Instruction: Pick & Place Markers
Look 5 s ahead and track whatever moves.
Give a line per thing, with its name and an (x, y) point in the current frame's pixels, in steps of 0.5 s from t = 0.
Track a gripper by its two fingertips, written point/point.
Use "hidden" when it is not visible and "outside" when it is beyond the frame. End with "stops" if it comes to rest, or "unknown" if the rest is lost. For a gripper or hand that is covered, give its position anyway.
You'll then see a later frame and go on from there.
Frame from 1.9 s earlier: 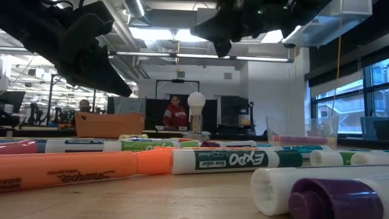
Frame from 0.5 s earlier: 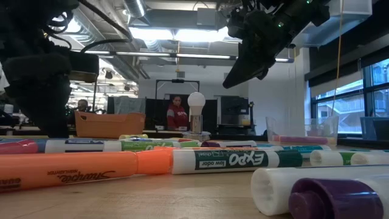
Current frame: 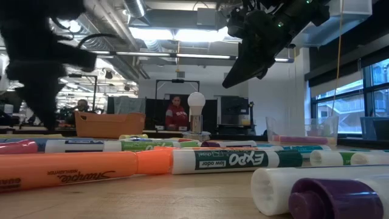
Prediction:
yellow highlighter: (27, 138) (19, 137) (22, 137) (61, 123) (117, 90) (146, 70) (161, 57) (177, 43) (192, 30) (197, 45) (217, 48)
robot's left gripper: (49, 128)/(50, 130) (6, 143)/(10, 151) (26, 145)/(28, 147) (70, 124)/(73, 126) (132, 85)/(136, 84) (155, 71)/(159, 68) (178, 50)/(183, 46) (182, 40)/(186, 36) (198, 26)/(201, 20) (197, 24)/(203, 17) (179, 39)/(187, 35)
robot's right gripper: (225, 85)/(225, 86) (232, 101)/(232, 101) (231, 101)/(231, 101) (209, 87)/(210, 88) (187, 94)/(188, 96) (182, 80)/(185, 89) (174, 49)/(178, 64) (173, 40)/(177, 56) (174, 35)/(174, 42) (178, 62)/(179, 67) (219, 81)/(221, 83)

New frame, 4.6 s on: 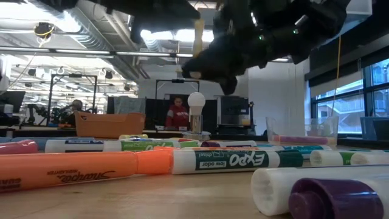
yellow highlighter: (198, 47) (221, 48) (245, 48) (248, 51) (275, 92) (293, 105) (294, 100) (299, 116) (305, 131) (306, 134) (306, 134)
robot's left gripper: (193, 23)/(199, 16) (177, 46)/(185, 43) (169, 71)/(177, 68) (169, 76)/(177, 75) (172, 80)/(179, 79) (174, 53)/(179, 50) (177, 49)/(180, 39) (174, 75)/(177, 69) (87, 121)/(85, 117) (57, 147)/(53, 150) (41, 137)/(43, 136)
robot's right gripper: (184, 71)/(185, 75) (226, 80)/(227, 82) (242, 78)/(243, 80) (246, 80)/(248, 80) (283, 112)/(284, 110) (308, 121)/(309, 118) (310, 115)/(311, 112) (317, 115)/(321, 108) (276, 104)/(284, 98) (263, 92)/(270, 91) (260, 87)/(268, 88)

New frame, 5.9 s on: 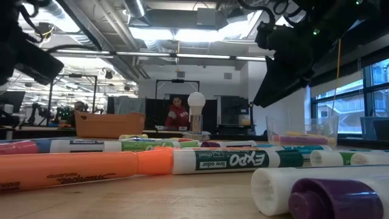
blue highlighter: (36, 145) (36, 145) (36, 145) (36, 145) (36, 145) (40, 142) (50, 134) (139, 89) (157, 68) (183, 66) (268, 75)
robot's left gripper: outside outside outside (33, 136)/(33, 136) (33, 133)/(36, 130) (5, 164)/(5, 166) (84, 135)/(85, 135) (155, 82)/(158, 79) (172, 57)/(175, 55) (174, 55)/(180, 49) (147, 87)/(153, 82)
robot's right gripper: (255, 103)/(261, 105) (254, 103)/(261, 103) (254, 102)/(260, 103) (253, 101)/(260, 101) (254, 102)/(260, 102) (249, 98)/(257, 99) (217, 103)/(229, 110) (168, 56)/(178, 77) (163, 38)/(172, 60) (170, 51)/(172, 56) (268, 63)/(270, 61)

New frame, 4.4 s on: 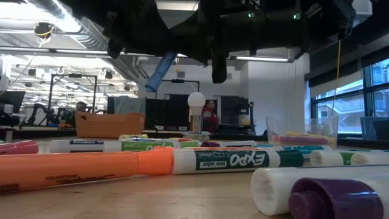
blue highlighter: (163, 66) (262, 69) (291, 102) (310, 127) (312, 134) stops
green highlighter: (1, 142) hidden hidden hidden hidden hidden hidden hidden hidden hidden (75, 125)
pink highlighter: (10, 149) (10, 149) (10, 149) (10, 149) (10, 149) (10, 149) (10, 149) (10, 149) (10, 149) (10, 149) (36, 152)
robot's left gripper: (177, 52)/(181, 48) (149, 88)/(155, 82) (146, 83)/(152, 80) (127, 102)/(132, 100) outside outside outside outside outside outside (94, 127)/(86, 131)
robot's right gripper: (164, 41)/(167, 47) (247, 61)/(249, 60) (287, 93)/(289, 91) (285, 113)/(295, 108) (229, 45)/(235, 59) (238, 42)/(239, 56) (241, 49)/(243, 60) (237, 78)/(242, 81) (232, 80)/(237, 84) (232, 79)/(237, 83) (227, 71)/(236, 74)

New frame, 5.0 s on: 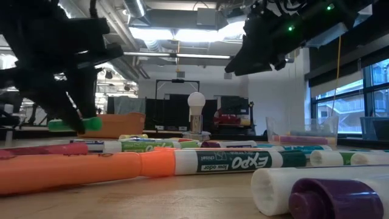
green highlighter: (75, 125) (119, 114) (154, 94) (177, 81) (194, 60) (201, 60) (226, 64) (271, 79) (293, 109) (296, 127) (295, 132)
pink highlighter: (36, 152) (38, 152) (23, 151) (21, 150) (26, 151) (26, 151) (24, 151) (23, 151) (28, 151) (26, 151) (25, 150)
robot's left gripper: (94, 127)/(86, 131) (141, 109)/(141, 112) (169, 85)/(173, 87) (202, 64)/(205, 62) (197, 47)/(199, 43) (199, 41)/(200, 35) (193, 69)/(197, 63) (188, 82)/(192, 78) (187, 81)/(191, 79) (176, 84)/(180, 83) (112, 89)/(111, 81)
robot's right gripper: (227, 71)/(236, 74) (229, 74)/(235, 75) (227, 85)/(233, 88) (226, 82)/(229, 89) (216, 50)/(219, 62) (180, 57)/(186, 66) (218, 79)/(220, 78) (273, 94)/(274, 92) (299, 104)/(300, 100) (293, 111)/(298, 97) (269, 98)/(276, 89)

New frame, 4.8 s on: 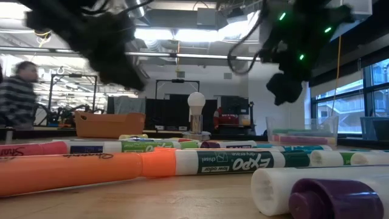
pink highlighter: (24, 150) (26, 151) (26, 151) (14, 153) (64, 122) (164, 62) (188, 42) (193, 39) stops
robot's left gripper: (141, 93)/(142, 88) (35, 89)/(3, 84) (52, 125)/outside (43, 164)/outside (85, 144)/(73, 147) (162, 76)/(159, 74) (193, 55)/(194, 51) (196, 52)/(196, 48) stops
robot's right gripper: (277, 104)/(284, 93) (271, 103)/(277, 95) (273, 105)/(278, 97) (274, 107)/(278, 99) (256, 98)/(262, 94) (227, 67)/(224, 80) (210, 28)/(215, 47) (203, 17)/(205, 37) stops

